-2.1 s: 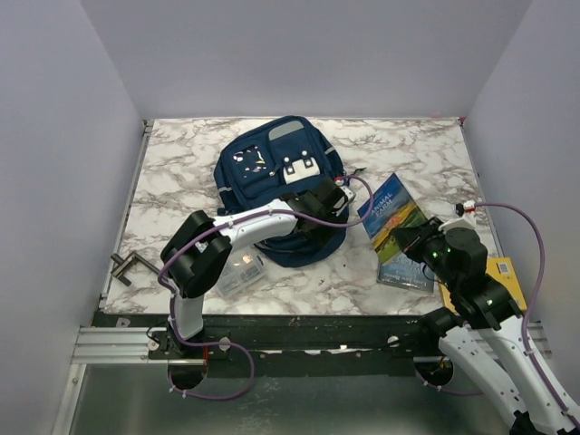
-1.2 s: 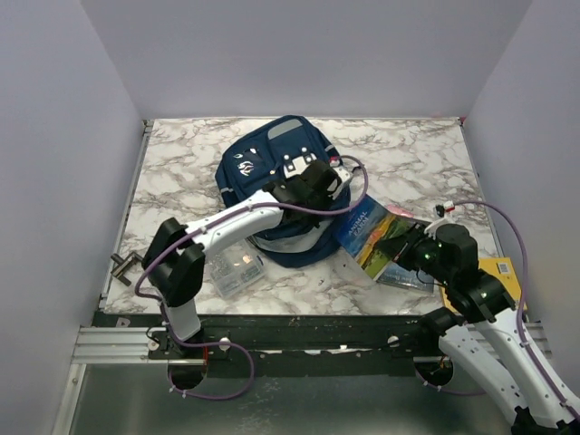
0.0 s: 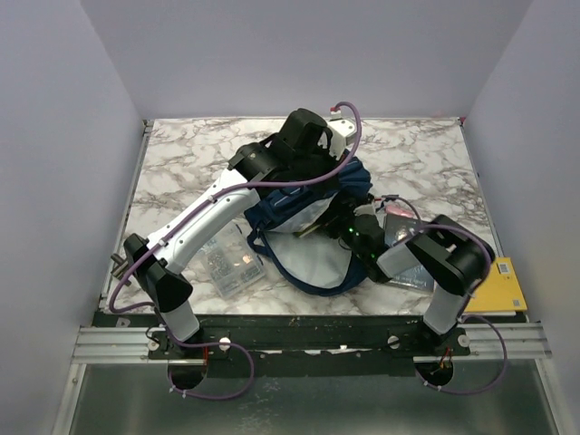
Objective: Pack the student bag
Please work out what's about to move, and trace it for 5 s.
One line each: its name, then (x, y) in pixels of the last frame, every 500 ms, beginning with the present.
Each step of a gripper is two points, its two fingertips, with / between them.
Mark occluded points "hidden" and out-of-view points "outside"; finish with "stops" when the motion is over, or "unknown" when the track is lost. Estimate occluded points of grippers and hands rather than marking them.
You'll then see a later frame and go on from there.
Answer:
navy blue backpack: (304, 217) (304, 217) (302, 212) (301, 210) (294, 201) (284, 188) stops
dark blue Wuthering Heights book: (408, 253) (408, 253) (408, 253) (408, 253) (408, 253) (408, 253) (405, 252) (395, 247) (391, 246) (387, 241) (386, 229)
robot's left gripper: (338, 184)/(338, 184) (338, 185)/(338, 185) (329, 181)/(329, 181) (325, 181)/(325, 181) (312, 200)/(312, 200) (316, 213)/(334, 223) (352, 230)/(377, 238) (351, 238)/(376, 244) (359, 248)/(374, 250) (357, 246)/(362, 246) (360, 249)/(366, 249)
robot's right gripper: (311, 208)/(312, 208) (310, 196)/(314, 202) (306, 215)/(321, 232) (316, 234)/(336, 244) (355, 229)/(383, 236) (423, 228)/(442, 254) (420, 238)/(435, 261) (404, 241)/(418, 263) (399, 242)/(412, 262) (395, 239)/(403, 256) (394, 239)/(396, 247)

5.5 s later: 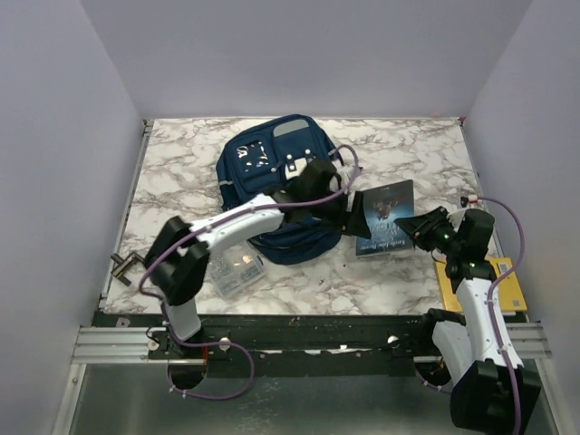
dark blue Wuthering Heights book: (385, 218) (351, 192) (313, 193) (300, 170) (314, 166) (318, 172) (365, 197) (385, 215) (378, 227) (370, 236) (368, 236)
robot's left gripper: (353, 233)/(370, 235) (302, 199)/(315, 192) (306, 192)/(306, 191) (289, 166)/(289, 164) (305, 165)/(305, 163) (307, 167)/(307, 164) (296, 212)/(321, 219) (299, 231)/(316, 240) (304, 227)/(306, 228) (301, 220)/(307, 223) (302, 220)/(312, 225)
robot's right gripper: (397, 221)/(399, 224) (363, 196)/(363, 198) (336, 195)/(335, 196) (338, 197)/(329, 205) (339, 190)/(329, 196) (332, 191)/(332, 193) (377, 207)/(380, 210) (396, 225)/(400, 228) (393, 238)/(397, 240) (378, 246)/(382, 248) (376, 245)/(380, 247)

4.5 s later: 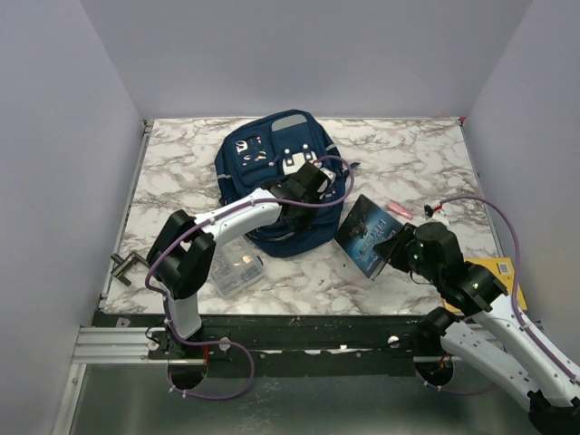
dark blue Wuthering Heights book: (370, 237) (368, 236) (366, 237) (363, 241) (361, 245) (360, 246) (351, 243) (356, 244) (384, 238) (380, 242) (378, 242)
robot's left gripper: (301, 219)/(307, 222) (302, 220)/(313, 226) (307, 229)/(310, 231) (310, 224)/(312, 225) (315, 204)/(316, 204) (324, 190)/(324, 190) (324, 184)/(324, 184) (316, 186)/(330, 193) (301, 226)/(315, 235) (292, 238)/(304, 245) (287, 239)/(291, 242)
robot's right gripper: (378, 246)/(382, 248) (376, 245)/(380, 247) (376, 246)/(379, 248) (373, 249)/(377, 251) (371, 255)/(374, 257) (376, 256)/(379, 257) (361, 256)/(363, 259) (369, 252)/(371, 255) (391, 251)/(394, 253) (388, 254)/(391, 256) (386, 253)/(389, 256)

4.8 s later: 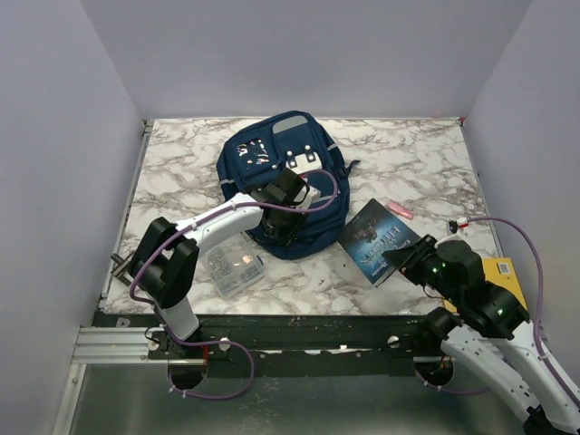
navy blue backpack: (285, 185) (285, 185) (285, 185) (284, 185) (284, 185) (286, 189) (287, 192) (289, 194) (300, 200) (312, 206) (311, 205)
dark blue Wuthering Heights book: (379, 242) (378, 242) (377, 241) (374, 242) (363, 243) (330, 228) hidden hidden hidden (326, 227) hidden
robot's left gripper: (286, 239)/(292, 243) (285, 236)/(293, 242) (291, 234)/(294, 236) (294, 240)/(297, 242) (291, 215)/(291, 215) (297, 199)/(297, 199) (300, 197)/(300, 197) (300, 197)/(300, 197) (301, 198)/(301, 198) (306, 201)/(306, 201) (309, 229)/(309, 229)
robot's right gripper: (387, 253)/(390, 256) (386, 253)/(389, 256) (385, 253)/(388, 255) (384, 253)/(387, 255) (377, 257)/(379, 259) (342, 239)/(343, 243) (304, 202)/(304, 204) (301, 193)/(308, 208) (317, 220)/(333, 235) (325, 232)/(341, 244) (357, 242)/(376, 254)

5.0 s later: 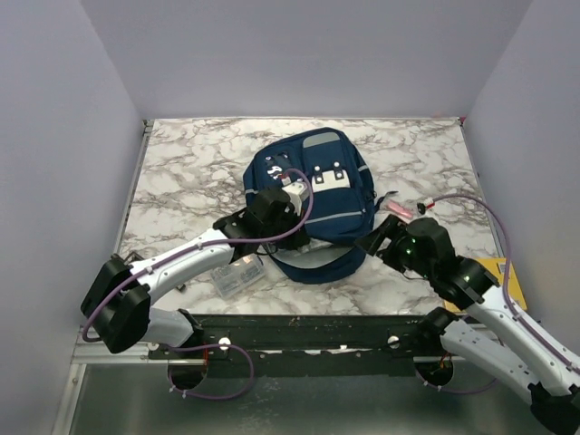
navy blue backpack: (311, 205) (311, 205) (311, 205) (312, 206) (313, 208) (313, 210) (313, 211) (318, 215) stops
robot's left gripper: (309, 239)/(309, 239) (299, 247)/(312, 252) (307, 246)/(321, 250) (309, 256)/(323, 258) (308, 258)/(321, 259) (314, 240)/(328, 245) (319, 243)/(331, 245) (322, 246)/(332, 246) (317, 253)/(327, 254) (321, 263)/(330, 265) (330, 265)/(338, 266)
robot's right gripper: (358, 241)/(376, 252) (359, 214)/(372, 221) (361, 209)/(367, 213) (356, 217)/(357, 217) (358, 220)/(359, 220) (348, 218)/(350, 221) (349, 224)/(349, 224) (356, 236)/(357, 237) (356, 233)/(358, 238) (360, 234)/(361, 235) (363, 246)/(363, 246)

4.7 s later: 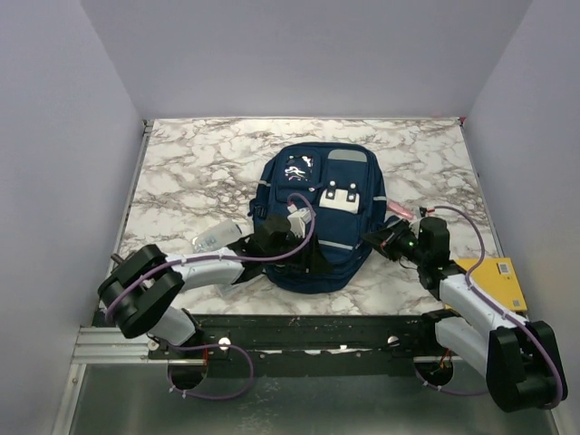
robot's left gripper: (324, 267)/(333, 269) (335, 251)/(343, 252) (334, 243)/(344, 244) (307, 234)/(320, 238) (306, 229)/(320, 234) (290, 229)/(307, 228) (289, 241)/(302, 239) (294, 244)/(306, 241) (299, 247)/(311, 244) (299, 244)/(312, 243) (299, 229)/(311, 240)
robot's right gripper: (363, 237)/(363, 237) (359, 256)/(359, 256) (342, 275)/(342, 275) (335, 275)/(335, 275) (345, 243)/(356, 248) (340, 256)/(350, 259) (334, 267)/(344, 267) (331, 269)/(332, 269) (312, 266)/(317, 266) (398, 198)/(416, 212) (393, 196)/(414, 203)

